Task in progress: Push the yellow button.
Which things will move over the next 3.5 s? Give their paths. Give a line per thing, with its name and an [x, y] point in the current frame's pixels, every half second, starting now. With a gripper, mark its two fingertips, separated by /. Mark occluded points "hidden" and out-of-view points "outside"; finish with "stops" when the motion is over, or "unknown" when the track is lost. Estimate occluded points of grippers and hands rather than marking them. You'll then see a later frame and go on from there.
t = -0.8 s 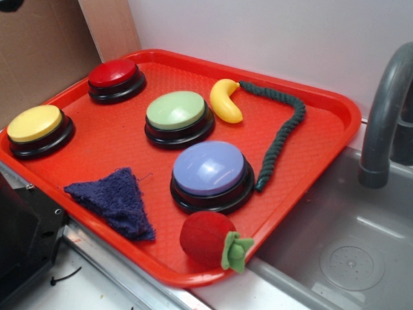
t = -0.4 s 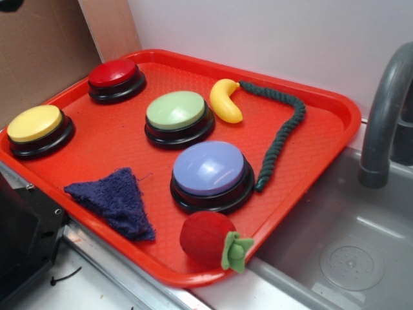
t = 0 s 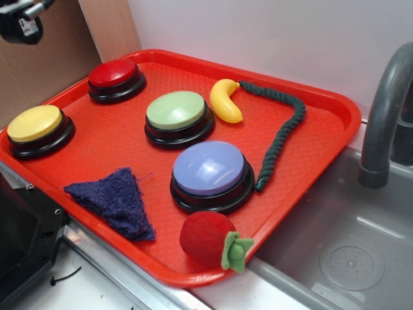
robot gripper: [0, 35]/[19, 43] [0, 75]/[30, 82] [12, 112]/[44, 122] [16, 106]/[47, 116] [13, 94]/[45, 103] [3, 73]/[37, 81] [0, 61]/[26, 68] [0, 48]/[23, 56]

